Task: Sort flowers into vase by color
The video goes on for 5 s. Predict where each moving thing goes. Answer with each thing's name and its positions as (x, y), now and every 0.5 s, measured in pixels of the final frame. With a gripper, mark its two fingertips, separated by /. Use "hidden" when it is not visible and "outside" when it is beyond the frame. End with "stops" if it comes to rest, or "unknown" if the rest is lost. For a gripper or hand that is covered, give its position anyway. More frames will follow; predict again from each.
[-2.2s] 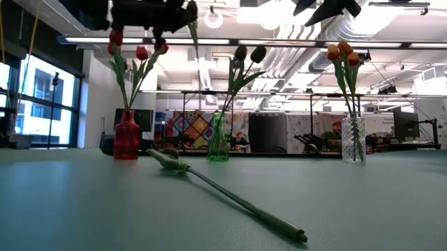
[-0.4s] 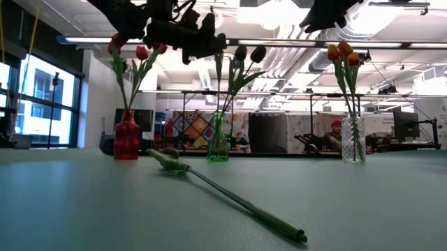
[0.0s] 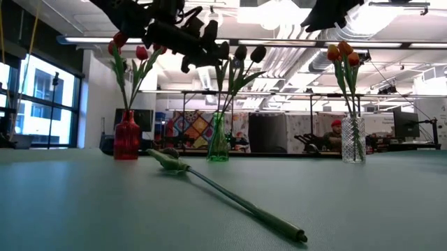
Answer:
robot's left gripper: (223, 63)/(228, 58) (209, 49)/(217, 43) (203, 45)/(211, 38) (192, 74)/(204, 64) (184, 119)/(201, 112) (184, 137)/(201, 130) (180, 133)/(199, 126) (174, 135)/(196, 126) (175, 138)/(197, 129) (176, 169)/(200, 160) (165, 178)/(182, 173)
robot's right gripper: (301, 27)/(306, 33) (301, 31)/(306, 36) (302, 33)/(307, 37) (302, 33)/(307, 37) (301, 35)/(305, 39) (302, 37)/(307, 42) (302, 37)/(307, 43) stops

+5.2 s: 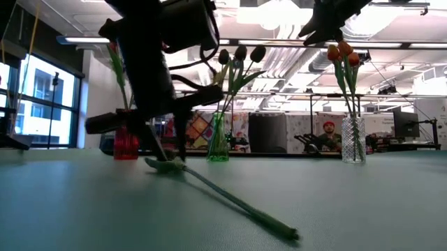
dark purple tulip: (218, 190) (154, 186) (111, 174) (152, 129) (192, 84) (222, 47) (221, 46) (220, 58) (223, 77) (226, 91) (226, 94)
robot's left gripper: (162, 175)/(174, 172) (162, 158)/(164, 158) (176, 151)/(176, 151) (210, 112)/(210, 112) (211, 65)/(211, 65) (234, 12)/(234, 12) (224, 14)/(224, 14) (224, 22)/(224, 22) (230, 40)/(231, 40) (223, 56)/(229, 53) (217, 43)/(224, 38)
robot's right gripper: (299, 38)/(304, 45) (297, 34)/(301, 42) (295, 39)/(300, 47) (292, 36)/(296, 44) (293, 37)/(297, 45) (296, 36)/(299, 46) (298, 41)/(302, 50) (298, 43)/(303, 52) (295, 41)/(301, 50) (295, 41)/(301, 50) (292, 44)/(297, 53)

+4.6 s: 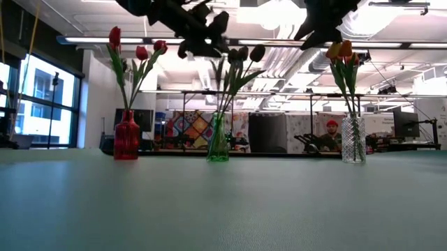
robot's left gripper: (221, 56)/(228, 52) (216, 36)/(223, 30) (197, 9)/(199, 4) outside (137, 8)/(137, 8) (121, 52)/(121, 52) (120, 55)/(120, 55) (110, 35)/(110, 35) (108, 47)/(108, 47) (108, 50)/(108, 50) (107, 51)/(107, 51)
robot's right gripper: (295, 41)/(301, 50) (288, 44)/(292, 54) outside outside outside (326, 19)/(326, 19) (345, 4)/(345, 4) (360, 13)/(360, 13) (360, 22)/(360, 22) (356, 31)/(356, 31) (358, 36)/(358, 36)

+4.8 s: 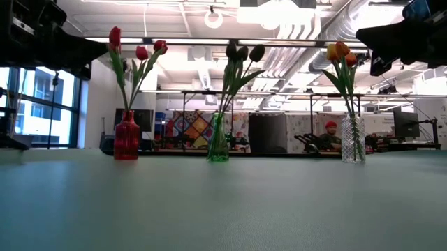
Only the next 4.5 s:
robot's right gripper: (357, 36)/(357, 36) (359, 40)/(359, 40) (368, 53)/(368, 53) stops

